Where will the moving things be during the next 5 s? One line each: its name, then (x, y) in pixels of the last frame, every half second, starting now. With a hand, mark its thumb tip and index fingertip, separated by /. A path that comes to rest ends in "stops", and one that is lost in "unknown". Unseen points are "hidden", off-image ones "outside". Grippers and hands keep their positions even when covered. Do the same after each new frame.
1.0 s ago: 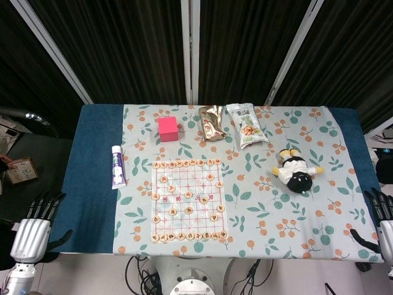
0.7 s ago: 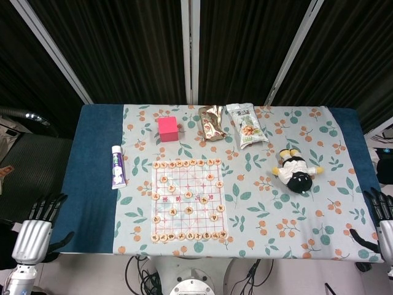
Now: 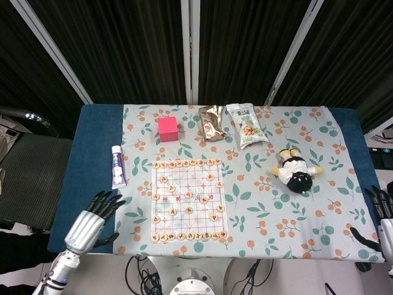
round wooden chess piece: (156, 219) (156, 219) (156, 219) (156, 219) (156, 219) (156, 218) (155, 209) (160, 188) (156, 170) (156, 165) (156, 164)
shallow cardboard box: hidden hidden (22, 208) (30, 184) stops
left robot hand: (118, 234)/(125, 202) (147, 231)/(158, 203) (155, 227)/(161, 210) (156, 226)/(160, 212) (156, 224)/(158, 215) (156, 223)/(157, 214) (155, 214)/(157, 205) (160, 193)/(162, 184) (157, 176)/(159, 167) (156, 170)/(157, 161) (157, 168)/(158, 160)
right robot hand: (351, 228)/(365, 189) (359, 230)/(375, 191) (360, 230)/(377, 191) (361, 230)/(377, 192) (360, 230)/(376, 191) (360, 229)/(376, 191) (359, 229)/(375, 190) (356, 229)/(371, 190) stops
human hand: outside outside (20, 214)/(34, 216) (34, 190)/(39, 193) outside outside outside outside outside outside outside

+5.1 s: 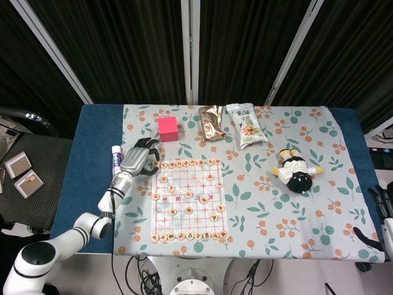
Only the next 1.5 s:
left robot hand: (157, 168)/(158, 160) (157, 169)/(159, 154) (132, 183)/(132, 155) (98, 204)/(91, 170)
right robot hand: (354, 228)/(369, 189) (356, 228)/(371, 189) (355, 230)/(369, 192) (352, 234)/(365, 197)

